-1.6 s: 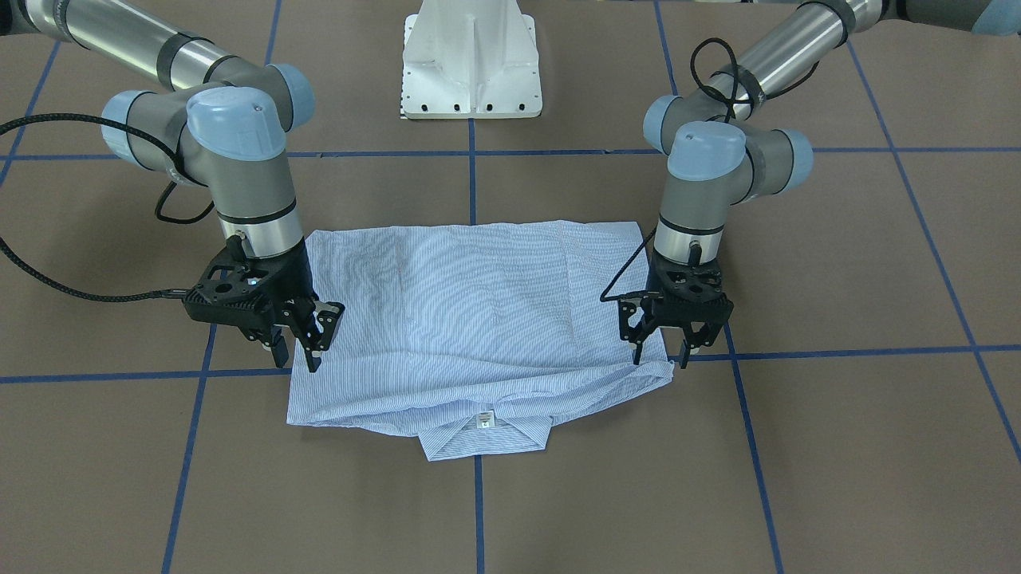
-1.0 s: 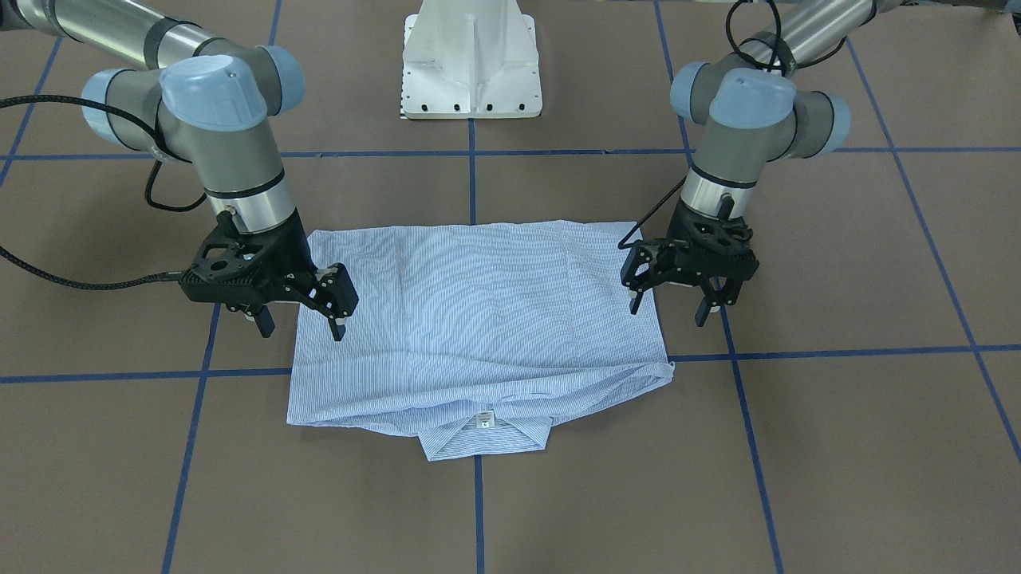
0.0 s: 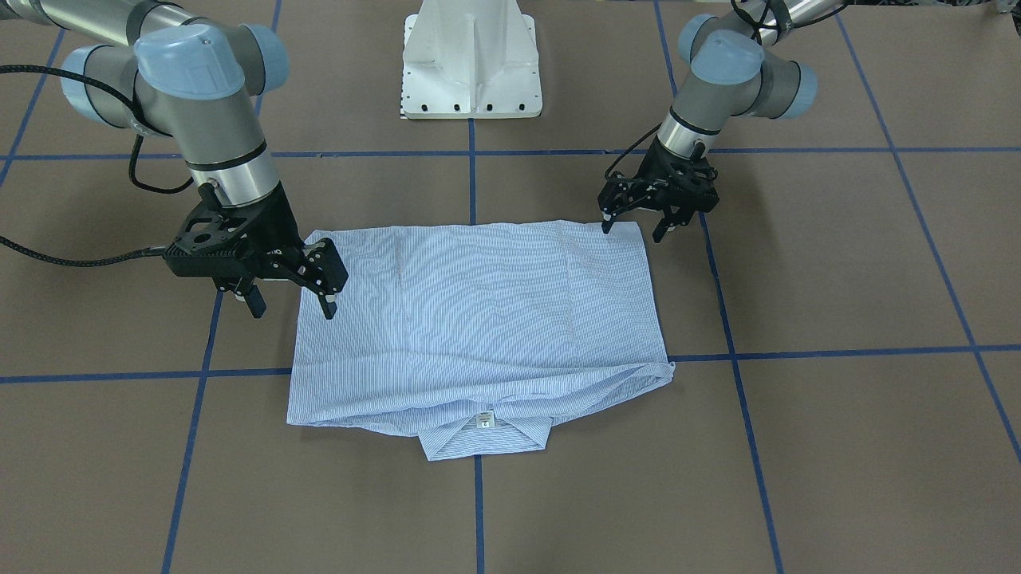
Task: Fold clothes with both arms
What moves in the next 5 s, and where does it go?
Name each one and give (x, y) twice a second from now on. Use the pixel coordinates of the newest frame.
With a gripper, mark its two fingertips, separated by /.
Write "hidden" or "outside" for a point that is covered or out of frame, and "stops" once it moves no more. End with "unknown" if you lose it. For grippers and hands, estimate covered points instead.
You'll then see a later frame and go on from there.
light blue striped shirt: (477, 332) (483, 328) (490, 325) (516, 342) (558, 375) (576, 389) (579, 392) stops
robot's left gripper: (653, 241)/(606, 232) (632, 236)/(604, 230) (624, 233)/(624, 233) (693, 281)/(693, 281) (740, 423)/(739, 423) (736, 506)/(730, 505) (808, 478)/(751, 460) (806, 416)/(739, 394) (786, 406)/(721, 386) stops
robot's right gripper: (330, 316)/(265, 315) (330, 315)/(265, 315) (334, 314)/(269, 313) (341, 311)/(277, 310) (350, 305)/(286, 305) (357, 301)/(294, 302) (404, 297)/(345, 295) (451, 321)/(399, 307) (461, 308)/(419, 293) (457, 297)/(421, 284) (460, 294)/(425, 282)

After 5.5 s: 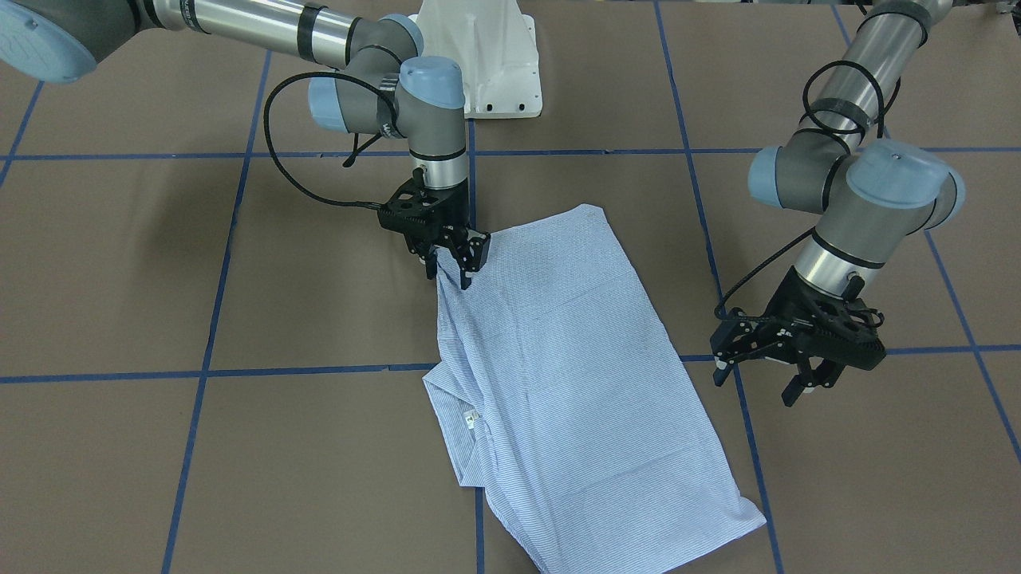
light blue striped shirt: (582, 395) (582, 395) (575, 389) (568, 382) (556, 368) (528, 325) (527, 323) (526, 322) (526, 322) (526, 322) (518, 302)
robot's left gripper: (783, 402)/(719, 383) (783, 401)/(719, 382) (784, 401)/(720, 382) (782, 401)/(719, 382) (772, 397)/(709, 378) (706, 341)/(650, 322) (651, 205)/(607, 189) (609, 166)/(575, 162) (592, 170)/(561, 169) (584, 166)/(554, 165) (570, 167)/(559, 166)
robot's right gripper: (465, 287)/(433, 278) (468, 282)/(436, 273) (464, 280)/(442, 274) (455, 276)/(453, 275) (439, 230)/(437, 230) (438, 181)/(436, 181) stops

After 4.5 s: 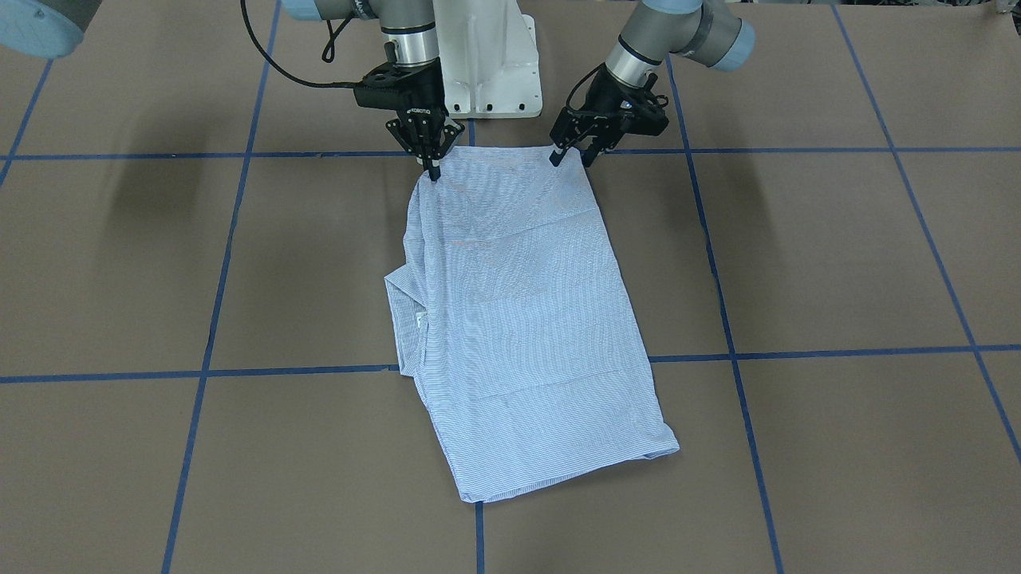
light blue striped shirt: (526, 322) (518, 301) (510, 280) (505, 265) (506, 267) (507, 271) (507, 281) (508, 291) (509, 303) (512, 306) (514, 310)
robot's left gripper: (583, 166)/(554, 165) (569, 167)/(559, 166) (552, 144)/(552, 143) (537, 84)/(536, 83) (550, 102)/(550, 102) (582, 211)/(581, 211) (600, 231)/(600, 231) (600, 234)/(599, 234) (604, 272)/(604, 272) (611, 306)/(610, 306) (648, 327)/(629, 329)
robot's right gripper: (434, 180)/(432, 180) (431, 181)/(430, 181) (424, 166)/(423, 166) (423, 103)/(421, 103) (415, 129)/(413, 128) (413, 192)/(411, 192) (423, 198)/(421, 197) (434, 237)/(431, 237) (450, 309)/(448, 308) (462, 343)/(459, 343) (475, 359)/(440, 352)

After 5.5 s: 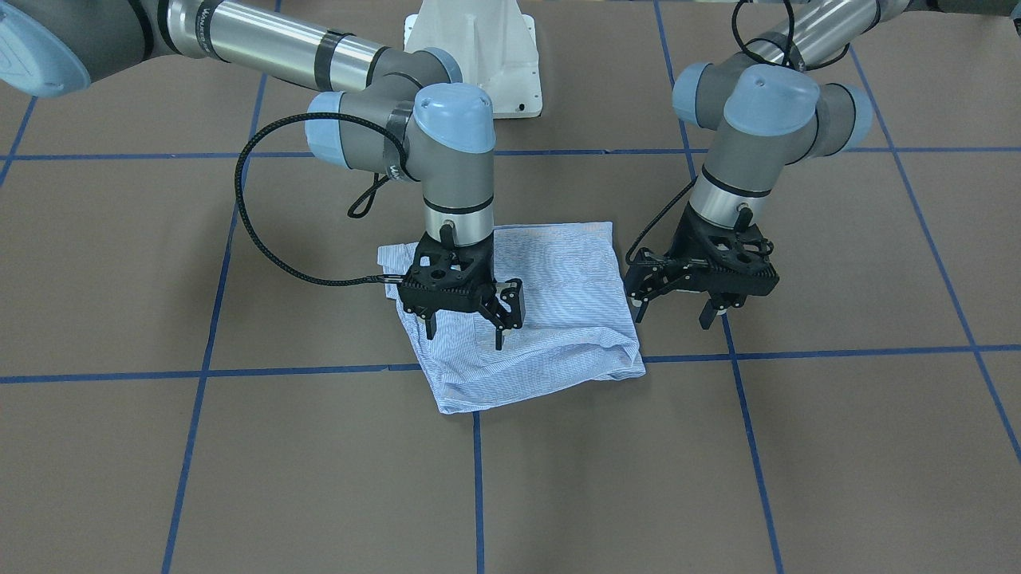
robot's left gripper: (698, 326)/(640, 320) (782, 301)/(718, 286) (954, 255)/(883, 238) outside/(1004, 192) outside outside stops
robot's right gripper: (496, 347)/(434, 338) (439, 322)/(373, 318) (214, 278)/(134, 285) outside outside outside outside outside outside outside outside

